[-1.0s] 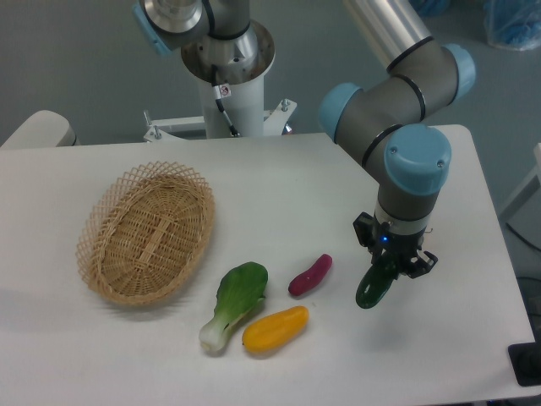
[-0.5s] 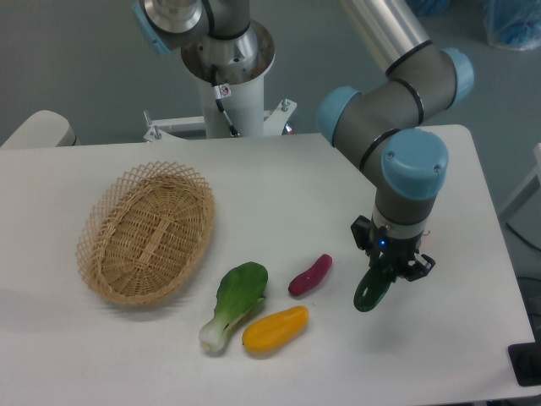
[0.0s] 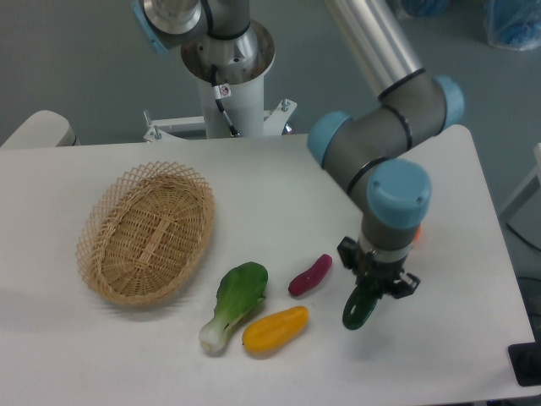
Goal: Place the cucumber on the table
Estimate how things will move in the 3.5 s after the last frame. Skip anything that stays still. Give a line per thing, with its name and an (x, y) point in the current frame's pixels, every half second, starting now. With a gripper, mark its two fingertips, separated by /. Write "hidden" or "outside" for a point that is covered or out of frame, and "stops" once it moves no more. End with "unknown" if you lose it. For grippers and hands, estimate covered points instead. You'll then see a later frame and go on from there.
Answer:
green cucumber: (368, 293) (348, 302) (351, 304) (359, 308) (368, 310) stops
gripper: (375, 284)/(375, 284) (349, 298)/(348, 297) (356, 302)/(350, 299) (373, 316)/(352, 304) (388, 318)/(345, 295) (399, 313)/(354, 288) (411, 299)/(367, 272) (428, 274)/(385, 245)

